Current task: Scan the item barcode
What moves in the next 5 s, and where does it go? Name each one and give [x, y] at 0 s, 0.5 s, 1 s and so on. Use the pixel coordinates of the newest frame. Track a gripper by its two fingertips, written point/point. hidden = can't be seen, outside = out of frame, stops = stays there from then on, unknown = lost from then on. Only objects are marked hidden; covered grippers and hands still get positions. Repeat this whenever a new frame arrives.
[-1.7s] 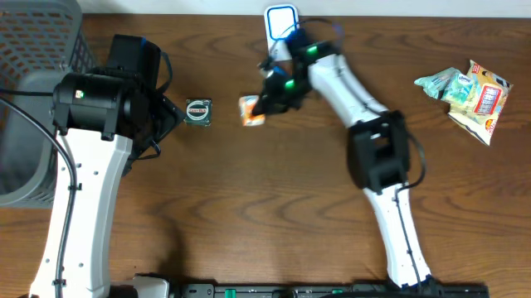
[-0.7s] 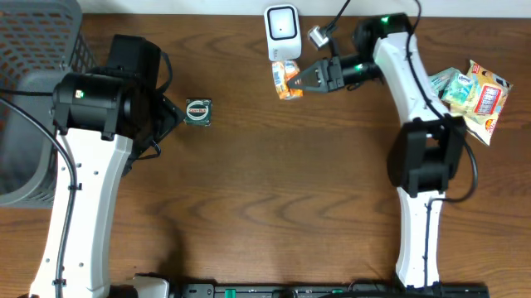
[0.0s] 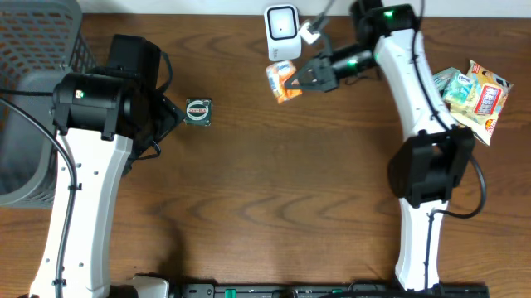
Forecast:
orange tissue pack: [283, 82] hidden hidden hidden hidden hidden [483, 99] hidden [483, 95] stops
dark green packet with round logo: [198, 112] [198, 112] [198, 112] [198, 112] [198, 112] [198, 112] [198, 112] [198, 112] [198, 112] [198, 112] [210, 116]
robot's right gripper: [286, 86]/[286, 86] [291, 39]/[291, 39] outside [288, 24]/[288, 24] [395, 24]/[395, 24] [490, 75]/[490, 75] [471, 81]/[495, 86] [416, 41]/[439, 44] [261, 36]/[282, 28] [183, 107]/[216, 90] [188, 116]/[216, 106]

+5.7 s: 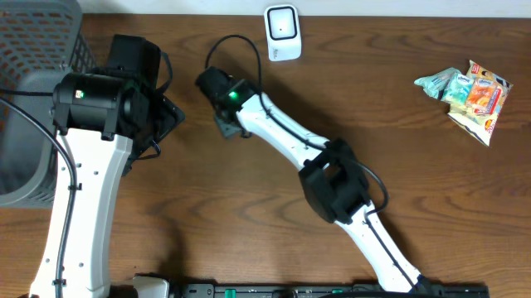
dark green packet with round logo: [229, 123] [244, 115] [244, 115] [244, 116] [245, 117] [256, 122] [278, 128] [275, 129] [271, 130] [273, 130] [280, 129]
robot's right gripper: [234, 127]/[255, 116] [267, 126]/[286, 110] [231, 94]/[258, 81] [225, 92]/[255, 99] [235, 111]/[265, 123] [256, 126]/[285, 135] [270, 132]/[306, 130] [261, 135]/[296, 130] [255, 123]/[292, 116] [261, 142]/[286, 135] [296, 147]/[314, 133]

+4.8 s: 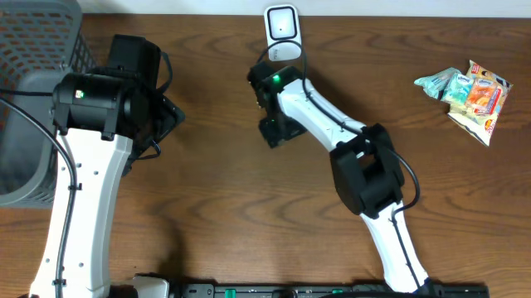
dark green packet with round logo: [277, 130] [285, 127] [285, 127] [285, 127] [285, 127] [283, 126] [275, 119] [277, 93] [279, 86] [282, 38] [280, 31]
robot's right gripper: [279, 146]/[300, 135] [299, 126]/[322, 111] [277, 111]/[307, 116] [269, 127]/[298, 135] [273, 124]/[299, 130] [274, 129]/[293, 133] [259, 111]/[275, 120] [269, 83]/[274, 100] [272, 91]/[287, 99] [280, 26]/[300, 30] outside/[298, 0]

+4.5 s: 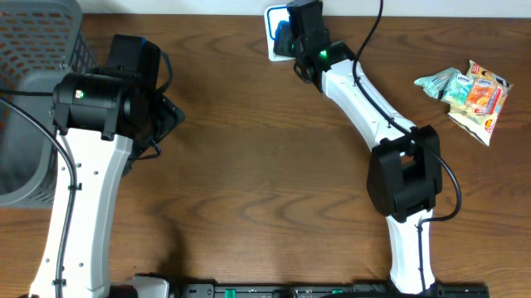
orange tissue pack: [483, 95] [483, 95] [483, 95] [483, 95] hidden [483, 95] [483, 95] [487, 95] [494, 95] [499, 94] hidden
dark green packet with round logo: [282, 38] [280, 31] [277, 25] [342, 17] [396, 50] [396, 51] hidden hidden hidden hidden [431, 84]
pale teal wrapper packet: [437, 83] [437, 83] [437, 83] [437, 83] [437, 83] [437, 83] [437, 83] hidden hidden hidden [451, 94]
teal tissue pack: [458, 89] [458, 89] [458, 89] [458, 89] [458, 89] [458, 89] [458, 89] [463, 91] [471, 95] [476, 97] hidden
yellow snack bag: [480, 102] [480, 102] [480, 102] [480, 102] [480, 102] [480, 102] [480, 102] [483, 103] [488, 104] [491, 105] hidden
robot's right gripper: [280, 26]/[300, 30] outside/[298, 0] [277, 5]/[298, 3] [354, 1]/[380, 1] [444, 52]/[477, 56] [412, 23]/[435, 30] [377, 28]/[387, 31] [390, 46]/[398, 48] [414, 72]/[416, 72] [441, 51]/[464, 55] [458, 24]/[505, 46]

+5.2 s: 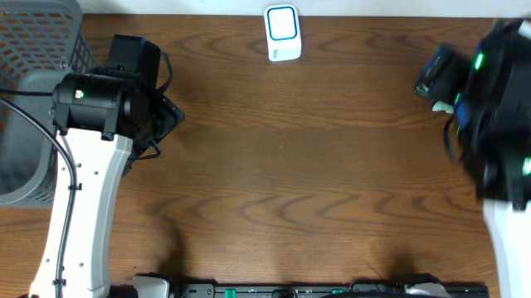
robot's right gripper: [432, 60]/[483, 82] [422, 172]/[475, 188] [397, 225]/[445, 238] [398, 198]/[445, 211] [392, 177]/[439, 179] [389, 161]/[436, 160] [388, 164]/[433, 164] [380, 170]/[426, 168] stops

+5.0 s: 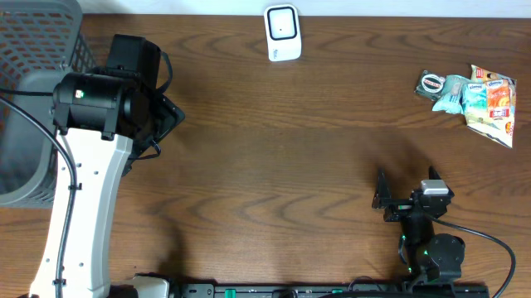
robot's left gripper: [126, 155]/[165, 121] [126, 155]/[165, 121] [124, 153]/[169, 129] [152, 149]/[198, 146] [154, 190]/[197, 192] [149, 175]/[193, 177] [144, 164]/[188, 167] [148, 167]/[191, 170] [137, 170]/[181, 168] stops

